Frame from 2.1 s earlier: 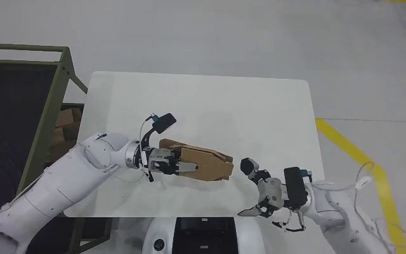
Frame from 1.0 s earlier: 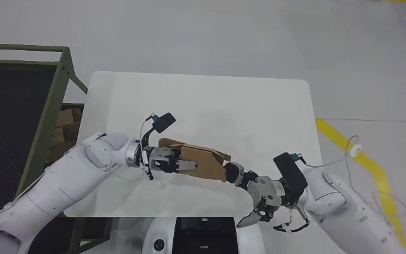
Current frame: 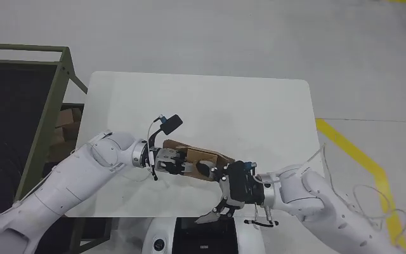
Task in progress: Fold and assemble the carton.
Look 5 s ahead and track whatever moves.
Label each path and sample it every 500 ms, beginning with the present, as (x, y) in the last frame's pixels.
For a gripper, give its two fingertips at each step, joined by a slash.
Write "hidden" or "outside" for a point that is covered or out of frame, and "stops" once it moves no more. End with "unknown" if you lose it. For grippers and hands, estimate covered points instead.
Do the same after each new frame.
brown cardboard carton: (198, 161) (197, 161) (199, 161) (199, 163) (200, 165) (200, 165) (200, 166) (200, 168) stops
robot's right gripper: (196, 225)/(196, 165) (193, 221)/(195, 163) (206, 219)/(206, 156) (228, 205)/(238, 147) (218, 209)/(227, 154) (214, 202)/(228, 150) (216, 185)/(226, 156) (216, 183)/(224, 161) (211, 184)/(217, 166) stops

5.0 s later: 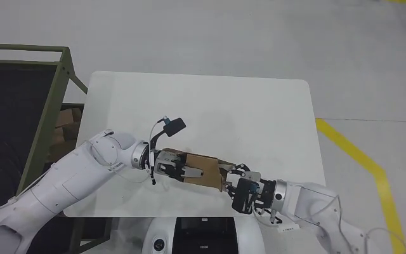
brown cardboard carton: (198, 170) (200, 170) (200, 170) (200, 170) (200, 169) (199, 168) (197, 167) (194, 165) (192, 164) stops
robot's left gripper: (203, 174)/(203, 174) (204, 175)/(204, 175) (205, 176)/(205, 176) (204, 176)/(204, 176) (203, 175)/(203, 175) (201, 175)/(201, 175) (200, 175)/(200, 175) (197, 171)/(197, 171) (194, 170)/(194, 170) stops
robot's right gripper: (211, 183)/(216, 165) (206, 185)/(209, 169) (204, 184)/(206, 170) (203, 183)/(206, 167) (216, 188)/(220, 166) (238, 197)/(241, 164) (230, 206)/(224, 170) (237, 209)/(225, 170) (232, 209)/(220, 175) (231, 200)/(214, 178) (228, 196)/(210, 173)

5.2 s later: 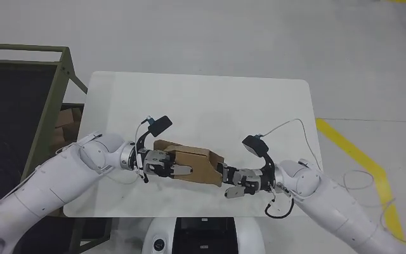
robot's right gripper: (228, 196)/(209, 172) (226, 199)/(207, 171) (224, 198)/(205, 170) (223, 195)/(204, 166) (218, 197)/(199, 168) (212, 195)/(194, 166) (231, 192)/(209, 163) (234, 185)/(227, 153) (221, 173)/(230, 149) (221, 184)/(230, 151) (219, 170)/(233, 148)

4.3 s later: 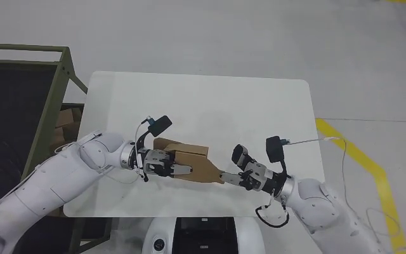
brown cardboard carton: (188, 161) (188, 162) (187, 162) (187, 162) (185, 162) (186, 162) (186, 160) (184, 159) (187, 157) (182, 155) (178, 152)
robot's left gripper: (193, 170)/(193, 170) (193, 170)/(193, 170) (193, 171)/(193, 171) (194, 172)/(194, 173) (194, 172)/(194, 173) (195, 172)/(195, 173) (195, 171)/(195, 172) (193, 169)/(193, 169) (194, 170)/(194, 171) (195, 169)/(195, 169) (184, 169)/(184, 170)
robot's right gripper: (220, 178)/(229, 150) (219, 177)/(231, 150) (215, 172)/(231, 149) (209, 169)/(228, 148) (203, 169)/(223, 146) (199, 171)/(220, 146) (201, 170)/(221, 146) (215, 167)/(233, 143) (230, 167)/(243, 142) stops

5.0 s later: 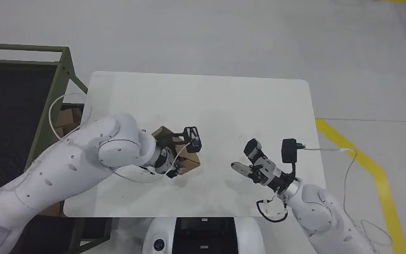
brown cardboard carton: (178, 152) (174, 151) (174, 151) (181, 148) (188, 147) (190, 146) stops
robot's left gripper: (184, 169)/(184, 170) (173, 170)/(173, 170) (173, 167)/(173, 167) (179, 160)/(179, 160) (186, 159)/(186, 159) (190, 151)/(188, 165) (187, 148)/(184, 173) (178, 130)/(189, 176) (156, 132)/(176, 166) (151, 125)/(175, 150) (148, 127)/(175, 144)
robot's right gripper: (232, 167)/(244, 142) (243, 169)/(253, 144) (243, 169)/(253, 144) (243, 169)/(253, 144) (243, 169)/(253, 144) (243, 169)/(253, 144) (243, 169)/(253, 144) (231, 171)/(245, 147) (209, 169)/(236, 147) (212, 163)/(242, 145) (205, 145)/(238, 137)

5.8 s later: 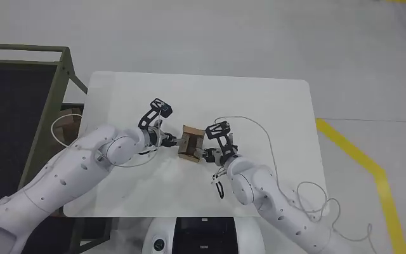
robot's left gripper: (159, 125)/(185, 143) (161, 128)/(186, 147) (162, 130)/(186, 150) (163, 131)/(187, 152) (163, 131)/(187, 152) (163, 131)/(187, 152) (165, 127)/(190, 149) (170, 119)/(188, 142) (179, 116)/(192, 143) (188, 119)/(199, 149) (190, 126)/(198, 159)
robot's right gripper: (195, 150)/(228, 138) (195, 150)/(229, 138) (194, 150)/(228, 138) (198, 147)/(233, 137) (198, 146)/(233, 136) (198, 146)/(233, 136) (198, 141)/(233, 134) (203, 140)/(237, 134) (205, 141)/(239, 136) (207, 141)/(241, 136) (209, 142)/(243, 138)

